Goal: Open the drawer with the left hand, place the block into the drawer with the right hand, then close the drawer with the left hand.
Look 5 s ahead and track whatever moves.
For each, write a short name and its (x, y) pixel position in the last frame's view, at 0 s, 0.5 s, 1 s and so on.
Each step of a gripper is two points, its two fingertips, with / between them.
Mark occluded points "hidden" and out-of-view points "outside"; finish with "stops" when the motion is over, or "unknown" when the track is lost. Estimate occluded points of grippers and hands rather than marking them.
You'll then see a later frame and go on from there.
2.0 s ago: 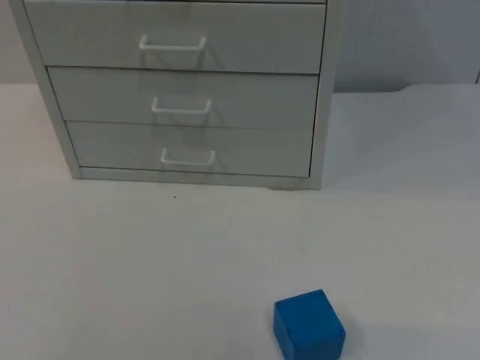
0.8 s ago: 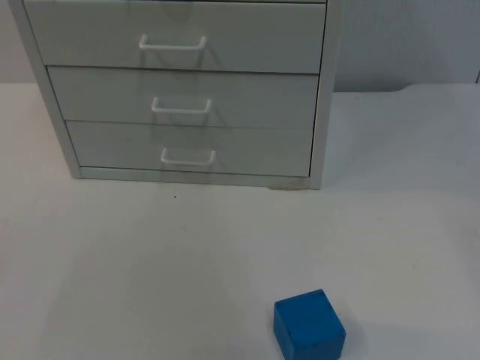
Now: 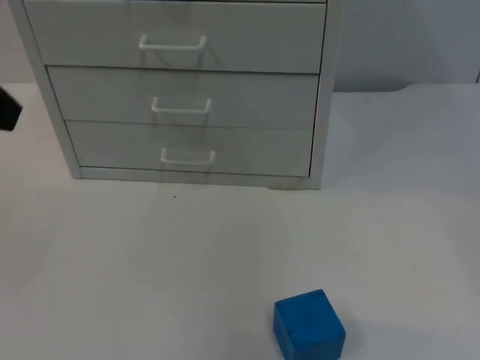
grey drawer with white handle: (189, 149) (189, 149) (189, 149) (189, 149) (189, 149) (189, 149) (189, 149) (189, 149) (187, 157) (184, 166) (178, 186)
robot's left gripper: outside/(15, 110) (124, 92)/(138, 125) (167, 161)/(166, 201) (192, 165)/(185, 200) (190, 151)/(187, 186) (186, 172)/(187, 203) (196, 165)/(197, 196) (195, 167)/(196, 193) (193, 181)/(193, 185) (188, 224)/(187, 228) (183, 273)/(182, 276)

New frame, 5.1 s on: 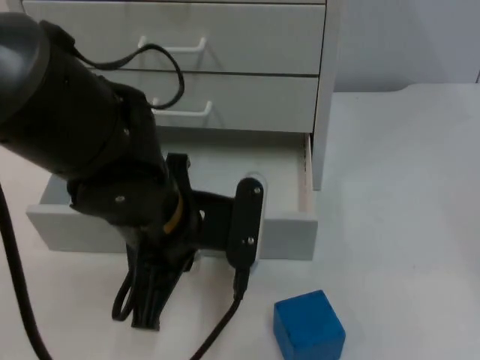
grey drawer with white handle: (177, 190) (173, 200) (172, 201) stops
robot's left gripper: (180, 282)/(179, 286) (171, 302)/(170, 306) (169, 307)/(167, 313) (156, 306)/(141, 357) (156, 262)/(145, 315) (146, 135)/(162, 193) outside outside outside outside outside
robot's right gripper: outside outside outside outside outside outside outside outside outside outside (426, 312)/outside

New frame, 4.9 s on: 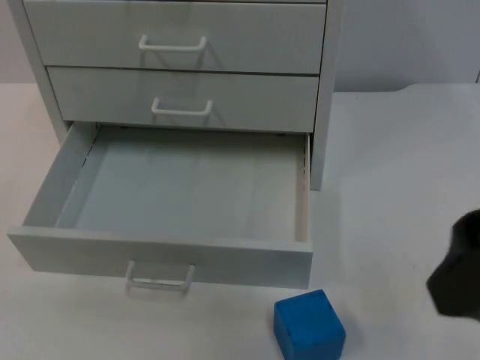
blue cube block: (309, 328) (309, 328) (309, 328) (310, 329) (311, 329) (300, 306) (270, 247) (240, 187) (222, 183) (210, 194) (208, 209)
robot's right gripper: (467, 283)/outside (315, 355)/(408, 326) (288, 309)/(375, 292) (274, 354)/(355, 332) (283, 343)/(332, 329) (278, 334)/(325, 319) (297, 226)/(349, 211) (221, 177)/(271, 166) (175, 172)/(219, 165) (189, 197)/(228, 196) (179, 198)/(232, 195)

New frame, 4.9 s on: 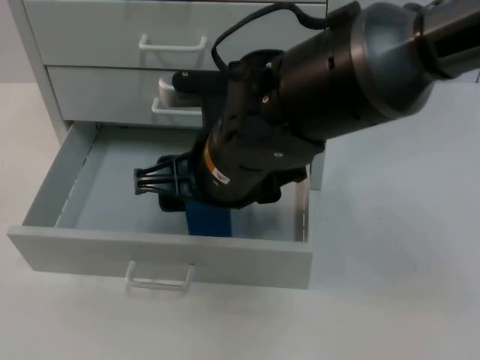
robot's left gripper: outside outside outside outside outside outside outside outside outside (14, 22)/(14, 22) (128, 133)/(128, 133)
robot's right gripper: (181, 198)/(231, 196) (178, 155)/(236, 154) (201, 183)/(264, 168) (255, 216)/(318, 195) (375, 213)/(437, 198) outside outside outside outside stops

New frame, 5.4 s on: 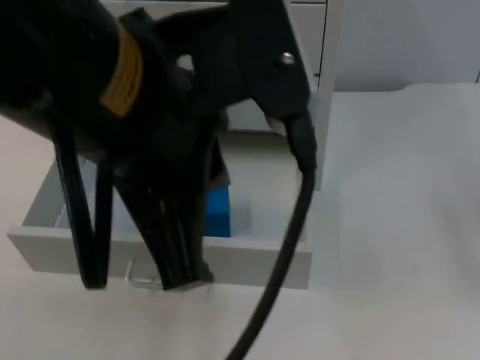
grey drawer with white handle: (169, 204) (169, 204) (169, 204) (169, 204) (169, 204) (170, 201) (172, 198) (172, 197) (172, 197) (176, 187) (182, 170)
blue cube block: (208, 209) (208, 209) (208, 209) (208, 209) (208, 209) (208, 204) (209, 199) (209, 198) (209, 198) hidden hidden
robot's left gripper: (211, 182)/(211, 182) (210, 248)/(210, 248) (199, 271)/(199, 271) (205, 271)/(205, 271) (210, 258)/(210, 258) (199, 250)/(199, 250) (189, 233)/(189, 233) (197, 238)/(197, 238) (211, 247)/(211, 247) (184, 254)/(184, 254) (166, 178)/(166, 178)

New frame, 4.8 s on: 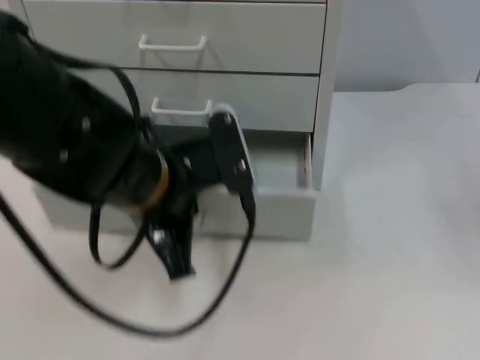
grey drawer with white handle: (179, 180) (186, 159) (188, 152) stops
robot's left gripper: (185, 213)/(185, 213) (161, 157)/(161, 157) (158, 148)/(158, 148) (155, 146)/(155, 146) (139, 150)/(139, 150) (93, 70)/(93, 70) outside outside stops

